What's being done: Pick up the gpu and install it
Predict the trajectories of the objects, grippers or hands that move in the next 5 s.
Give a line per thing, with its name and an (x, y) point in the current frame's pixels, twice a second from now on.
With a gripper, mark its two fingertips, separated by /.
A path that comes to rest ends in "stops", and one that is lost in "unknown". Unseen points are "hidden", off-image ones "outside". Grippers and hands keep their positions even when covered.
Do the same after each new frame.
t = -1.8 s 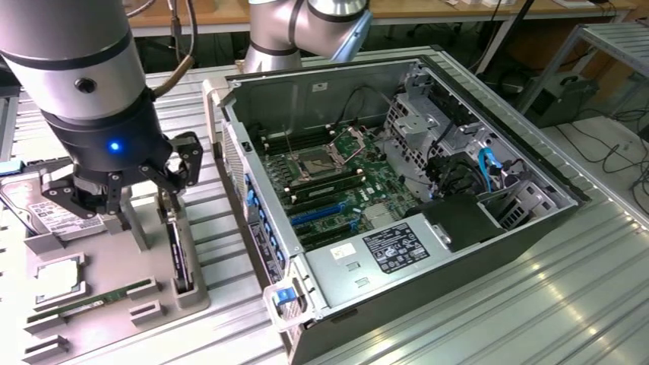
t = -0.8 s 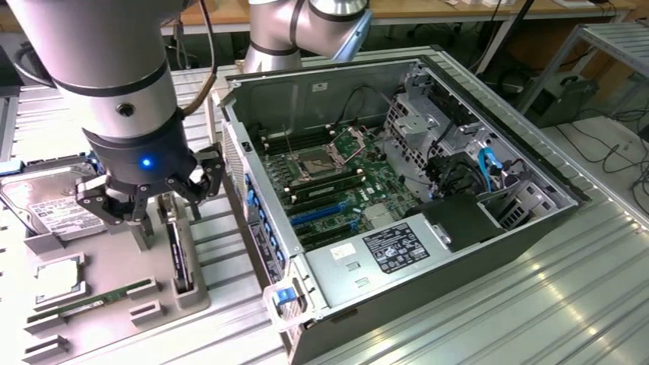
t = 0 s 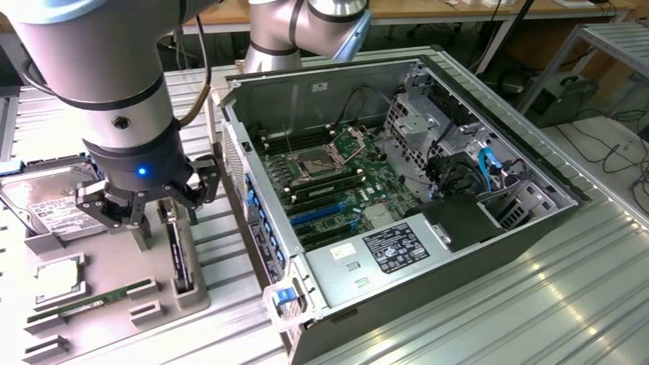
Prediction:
gripper: (193, 222)/(151, 234) (192, 224)/(151, 236) (193, 229)/(152, 241) (194, 233)/(154, 245) (195, 237)/(156, 249) (196, 241)/(158, 253) (193, 243)/(162, 253) (186, 246)/(169, 251) stops

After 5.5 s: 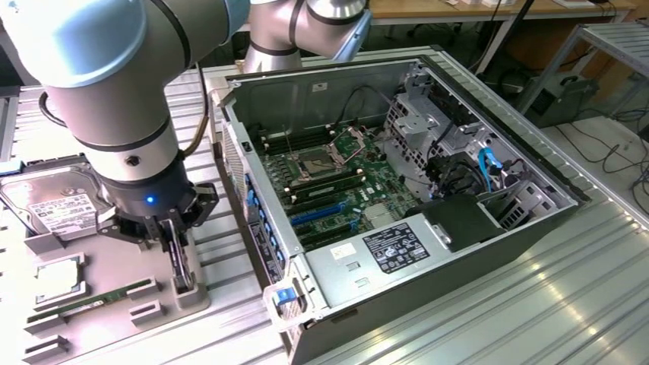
graphics card: (177, 251) (176, 249) (175, 246) (174, 243) (173, 242) (172, 240) (171, 238) (171, 236) (169, 233) stops
gripper: (183, 242)/(170, 246) (182, 239)/(169, 243) (181, 236)/(167, 240) (181, 236)/(167, 240) (180, 235)/(167, 239) (179, 231)/(165, 235) (178, 229)/(165, 233) (177, 226)/(164, 230) (177, 224)/(163, 228) stops

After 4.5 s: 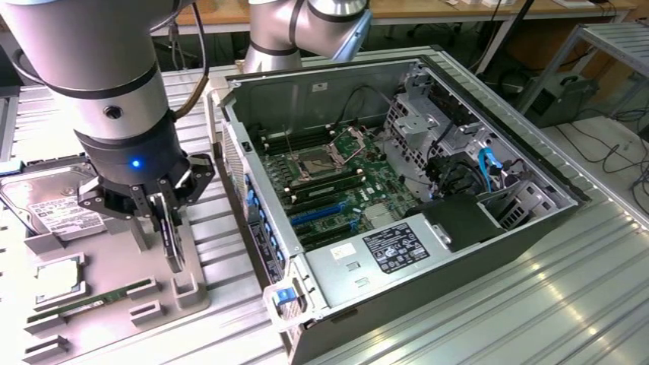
graphics card: (168, 232) (168, 231) (167, 229) (167, 228) (166, 225) (165, 222) (164, 219) (162, 215) stops
gripper: (176, 222)/(162, 227) (176, 221)/(161, 225) (175, 220)/(161, 224) (175, 218)/(160, 222) (174, 215)/(159, 219) (173, 212)/(158, 216) (172, 209)/(157, 213) (170, 205)/(155, 209) stops

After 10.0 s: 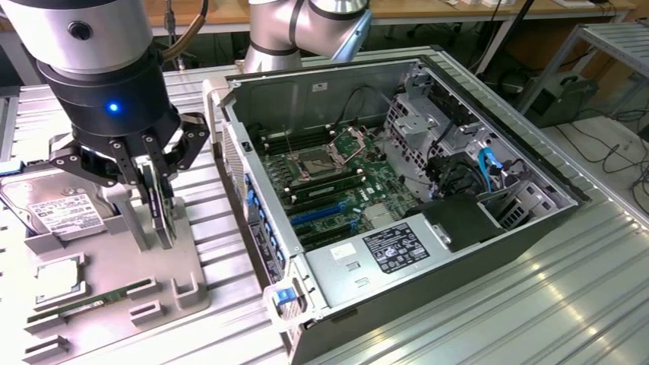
graphics card: (157, 202) (157, 201) (157, 200) (156, 198) (155, 196) (155, 193) (154, 191) (153, 189) stops
gripper: (167, 194)/(151, 198) (167, 193)/(151, 197) (166, 192)/(150, 196) (165, 189)/(149, 193) (165, 187)/(148, 191) (164, 185)/(147, 189) (164, 183)/(147, 187) (163, 182)/(146, 186) stops

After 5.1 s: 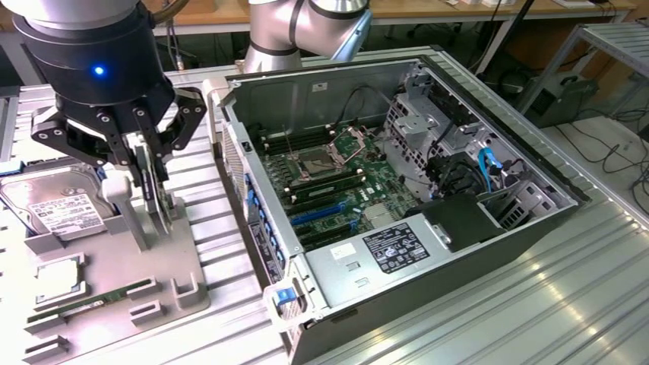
graphics card: (151, 185) (150, 183) (150, 182) (150, 181) (148, 175) (146, 168) (144, 161) (141, 154) (138, 146) (135, 137) (132, 128)
gripper: (161, 177)/(144, 181) (161, 176)/(144, 180) (161, 175)/(144, 179) (161, 174)/(143, 179) (160, 172)/(142, 176) (158, 167)/(140, 171) (155, 157)/(136, 161) (152, 149)/(133, 153) (150, 142)/(130, 146) (147, 134)/(127, 138) (145, 126)/(124, 130)

